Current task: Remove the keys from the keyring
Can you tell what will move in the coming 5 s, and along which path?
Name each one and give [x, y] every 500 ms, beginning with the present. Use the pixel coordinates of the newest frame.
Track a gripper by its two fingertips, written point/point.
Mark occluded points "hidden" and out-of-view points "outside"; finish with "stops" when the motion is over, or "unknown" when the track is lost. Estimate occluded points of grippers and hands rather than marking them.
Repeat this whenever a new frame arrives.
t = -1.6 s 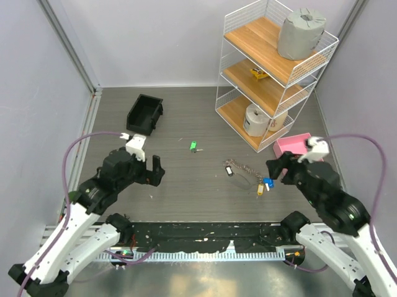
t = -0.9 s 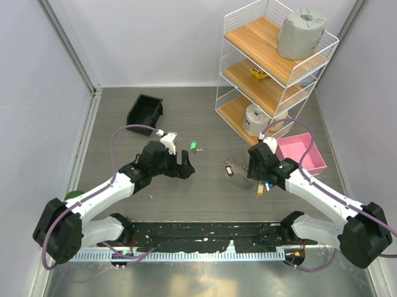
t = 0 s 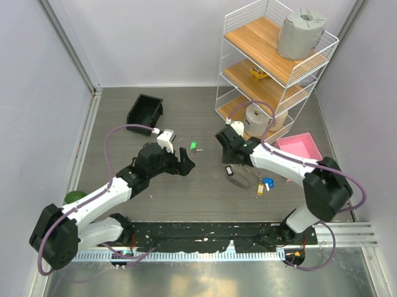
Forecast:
large metal keyring with tagged keys: [246, 176] [246, 176] [246, 176] [247, 176] [246, 170] [235, 171] [226, 171] [226, 171] [221, 172] [225, 173] [225, 173]
robot's left gripper: [178, 159]/[194, 163] [172, 160]/[189, 164] [173, 161]/[189, 165] [175, 164]/[191, 168] [187, 164]/[200, 168] [202, 159]/[208, 164] [213, 167]/[218, 176] [207, 153]/[214, 166] [212, 158]/[218, 175] [221, 149]/[225, 170] [227, 160]/[228, 171]
robot's right gripper: [228, 159]/[232, 159] [225, 159]/[229, 159] [230, 159]/[231, 159] [232, 160]/[232, 160] [234, 151]/[234, 151] [237, 153]/[238, 153] [235, 153]/[235, 153] [230, 155]/[230, 155] stops

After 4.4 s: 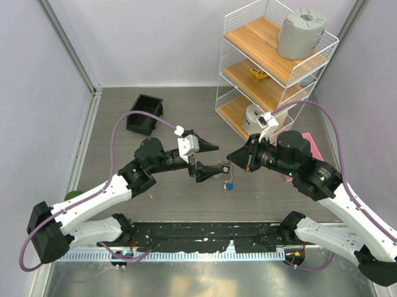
large metal keyring with tagged keys: [225, 173] [225, 173] [225, 174] [224, 176] [223, 174] [222, 172] [222, 173] [223, 179] [223, 183] stops
robot's left gripper: [219, 149]/[224, 169] [226, 158]/[228, 173] [227, 166]/[227, 166] [226, 170]/[226, 170] [225, 162]/[225, 163] [225, 159]/[225, 159] [226, 160]/[226, 160] [227, 166]/[227, 166] [226, 172]/[226, 173] stops
robot's right gripper: [229, 156]/[229, 156] [228, 156]/[229, 156] [227, 156]/[230, 156] [231, 159]/[239, 156] [235, 172]/[241, 169] [227, 171]/[234, 168] [225, 170]/[232, 166] [231, 164]/[239, 160] [226, 165]/[232, 161] stops

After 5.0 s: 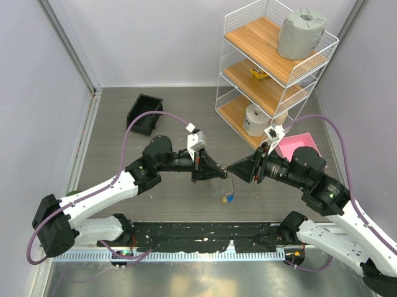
robot's left gripper: [225, 172]/[225, 173] [226, 173]/[226, 174] [226, 174]/[226, 175] [227, 176]/[227, 177] [228, 178]/[228, 179] [226, 172]/[228, 183] [226, 172]/[227, 182] [229, 174]/[229, 178] stops

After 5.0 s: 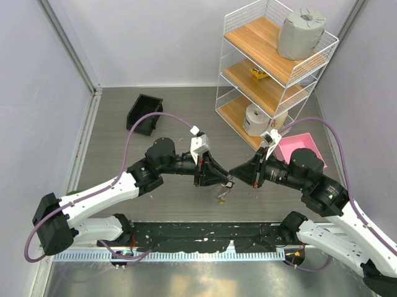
large metal keyring with tagged keys: [224, 188] [232, 191] [228, 187] [221, 179] [221, 180] [221, 181] [224, 180] [224, 182] [221, 181] [216, 178] [217, 177]
robot's left gripper: [229, 175]/[229, 179] [230, 177]/[230, 178] [228, 176]/[228, 177] [222, 167]/[222, 167] [223, 168]/[223, 168] [223, 167]/[223, 168] [223, 168]/[223, 168] [219, 173]/[220, 173] [219, 176]/[219, 177] stops
robot's right gripper: [230, 171]/[231, 171] [230, 172]/[231, 172] [229, 173]/[235, 167] [232, 178]/[237, 174] [224, 178]/[229, 174] [226, 175]/[227, 175] [233, 174]/[234, 173] [230, 173]/[231, 173] [228, 175]/[229, 175] stops

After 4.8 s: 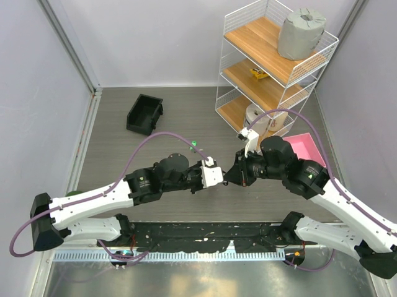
large metal keyring with tagged keys: [216, 177] [219, 177] [220, 177] [221, 177] [225, 179] [228, 178] [229, 181] [227, 191] [226, 186] [224, 185] [223, 190]
robot's left gripper: [217, 177]/[217, 177] [218, 176]/[218, 176] [218, 176]/[218, 177] [217, 175]/[217, 176] [220, 175]/[220, 176] [224, 174]/[224, 175] [226, 169]/[226, 170] [218, 164]/[220, 174] [222, 156]/[222, 173] [226, 162]/[222, 180] [228, 166]/[224, 181]
robot's right gripper: [225, 177]/[226, 177] [232, 179]/[232, 178] [231, 181]/[232, 180] [230, 183]/[231, 183] [231, 187]/[231, 187] [233, 187]/[234, 186] [236, 181]/[236, 180] [234, 175]/[234, 175] [232, 176]/[233, 175] stops

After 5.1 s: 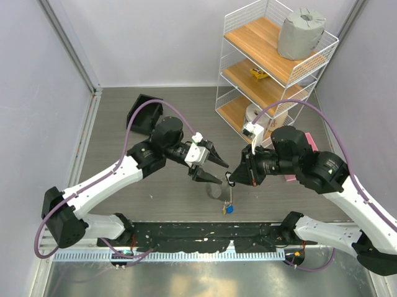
large metal keyring with tagged keys: [222, 192] [224, 184] [222, 189] [223, 194] [221, 193] [223, 189] [225, 186] [222, 193] [225, 188] [225, 188] [223, 194]
robot's left gripper: [228, 168]/[222, 183] [227, 179]/[221, 190] [226, 179]/[220, 190] [228, 163]/[221, 179] [230, 167]/[221, 180] [229, 173]/[219, 185] [230, 176]/[220, 188] [230, 176]/[224, 182] [229, 177]/[225, 182] [228, 179]/[227, 180] [227, 182]/[225, 184]

